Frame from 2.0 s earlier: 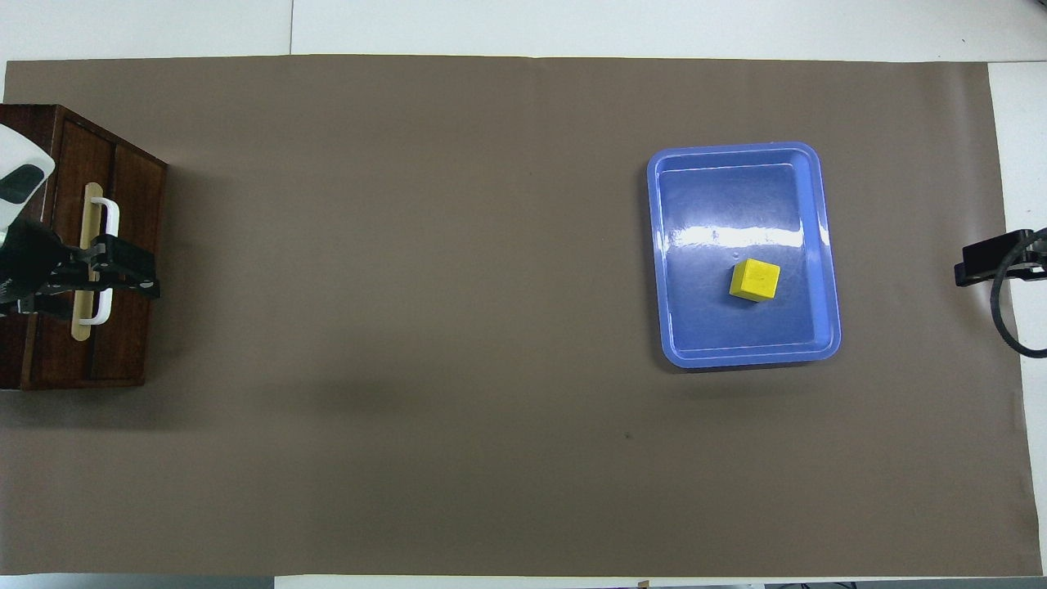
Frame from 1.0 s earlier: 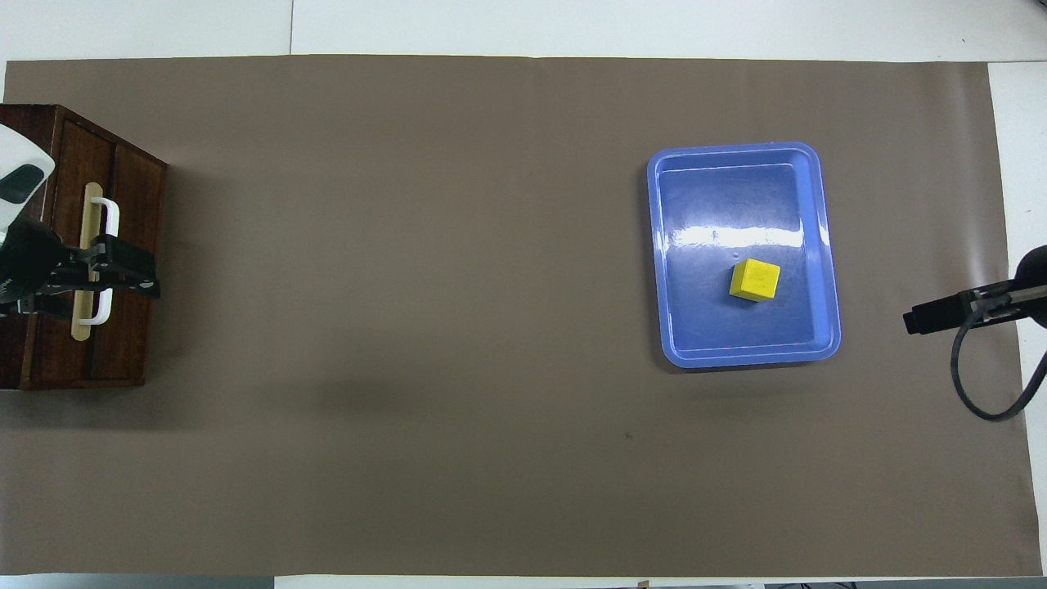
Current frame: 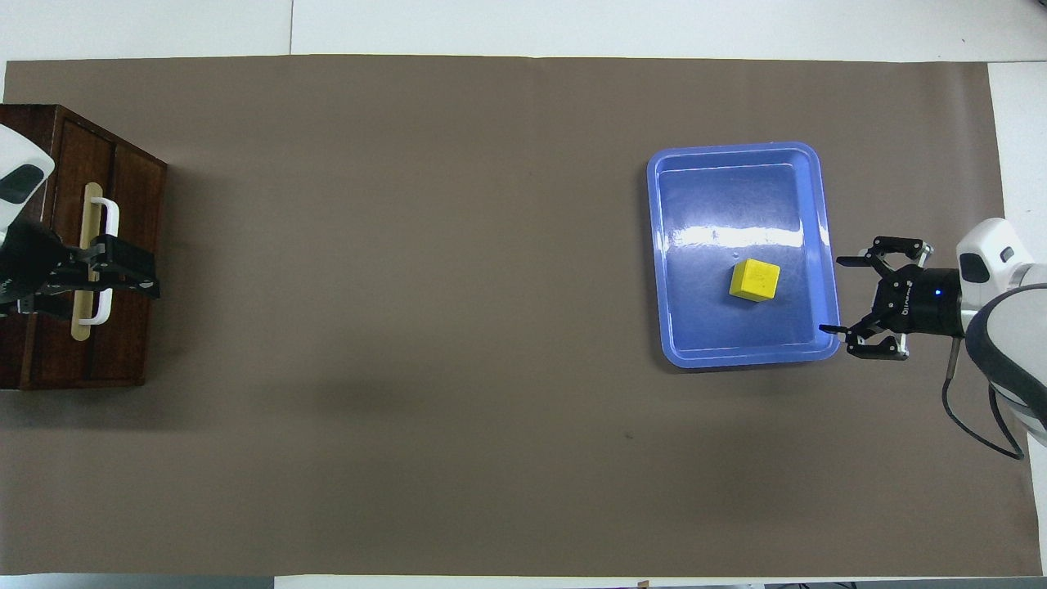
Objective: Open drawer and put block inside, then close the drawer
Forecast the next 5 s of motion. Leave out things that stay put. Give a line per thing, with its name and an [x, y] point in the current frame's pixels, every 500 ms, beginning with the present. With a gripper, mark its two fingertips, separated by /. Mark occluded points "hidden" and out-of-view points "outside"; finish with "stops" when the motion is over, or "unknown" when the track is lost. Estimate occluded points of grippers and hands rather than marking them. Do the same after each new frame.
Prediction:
yellow block: [754, 280] [754, 280] [754, 280] [754, 280] [754, 280] [751, 281] [735, 258] [633, 236] [517, 257] [460, 272] [440, 283]
wooden drawer with white handle: [23, 250] [23, 250] [23, 250] [23, 250] [23, 250] [23, 250] [27, 250] [94, 250] [118, 250] stops
robot's left gripper: [150, 289]/[66, 309] [150, 289]/[66, 309] [150, 289]/[65, 309] [142, 248]/[57, 266] [175, 240]/[96, 240] [160, 241]/[82, 236] [187, 248]/[114, 246] [268, 236]/[200, 239] [281, 230]/[214, 237] [268, 189]/[200, 220] [316, 175]/[293, 243]
robot's right gripper: [836, 262]/[821, 324] [813, 258]/[803, 321] [777, 257]/[771, 317] [765, 252]/[763, 311] [763, 254]/[760, 309] [757, 264]/[756, 298] [742, 240]/[740, 275] [636, 212]/[635, 251] [518, 236]/[516, 277] [455, 255]/[451, 296] [446, 260]/[444, 301]

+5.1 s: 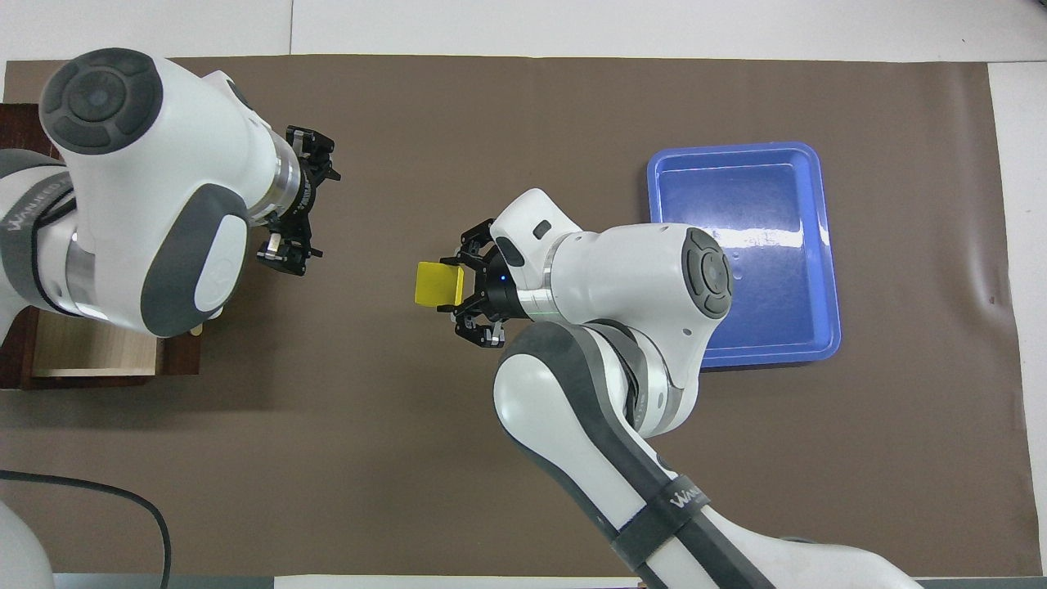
yellow block: [438, 285] [434, 283] [434, 282] [434, 281] [433, 282] [352, 263] [195, 225] [94, 238] [139, 255] stops
robot's left gripper: [331, 178]/[315, 248] [412, 239]/[403, 307] [407, 244]/[401, 313] [419, 257]/[416, 305] [419, 261]/[416, 300] [401, 253]/[399, 293] [180, 202]/[180, 248] [83, 215]/[82, 257] [130, 237]/[129, 275] [103, 199]/[102, 270] [226, 197]/[224, 264]
robot's right gripper: [445, 264]/[443, 305] [440, 263]/[437, 303] [439, 261]/[436, 302] [439, 261]/[435, 302] [438, 261]/[435, 303] [464, 233]/[454, 303] [608, 183]/[590, 248] [798, 165]/[757, 222] [964, 241]/[894, 277] outside/[978, 323] outside/[966, 293]

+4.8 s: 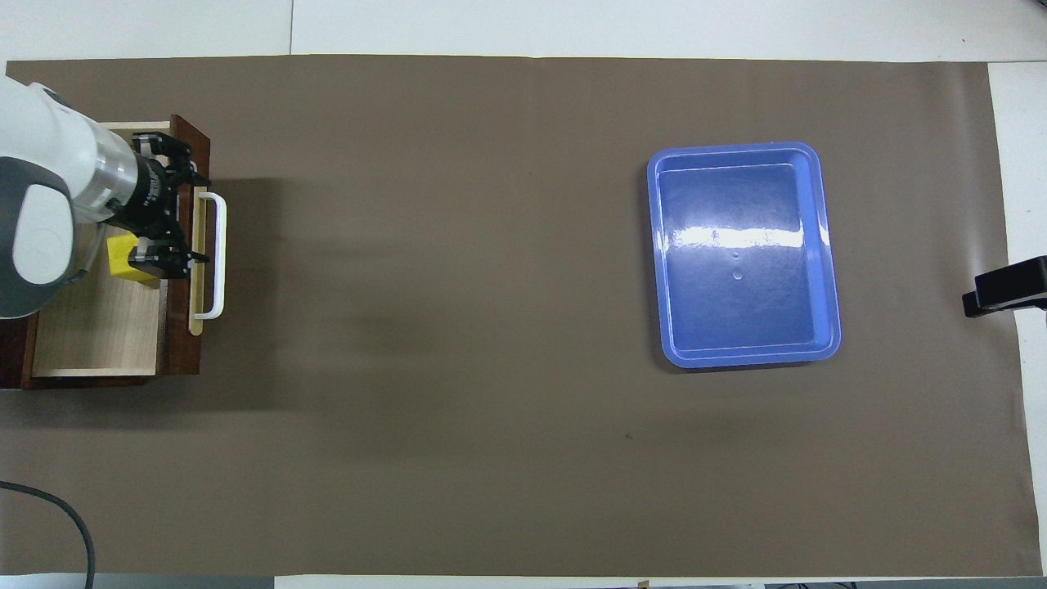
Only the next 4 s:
wooden drawer with white handle: [123, 250] [115, 250] [59, 250] [28, 250] stops
robot's left gripper: [195, 184]/[194, 254] [199, 208]/[198, 275] [124, 207]/[122, 274] [69, 205]/[60, 274] [38, 202]/[8, 276] [71, 240]/outside [57, 250]/outside [90, 266]/[1, 284] [104, 269]/[15, 283]
robot's right gripper: outside/[973, 306] [1040, 263]/[948, 265] [1021, 258]/[932, 261] stops

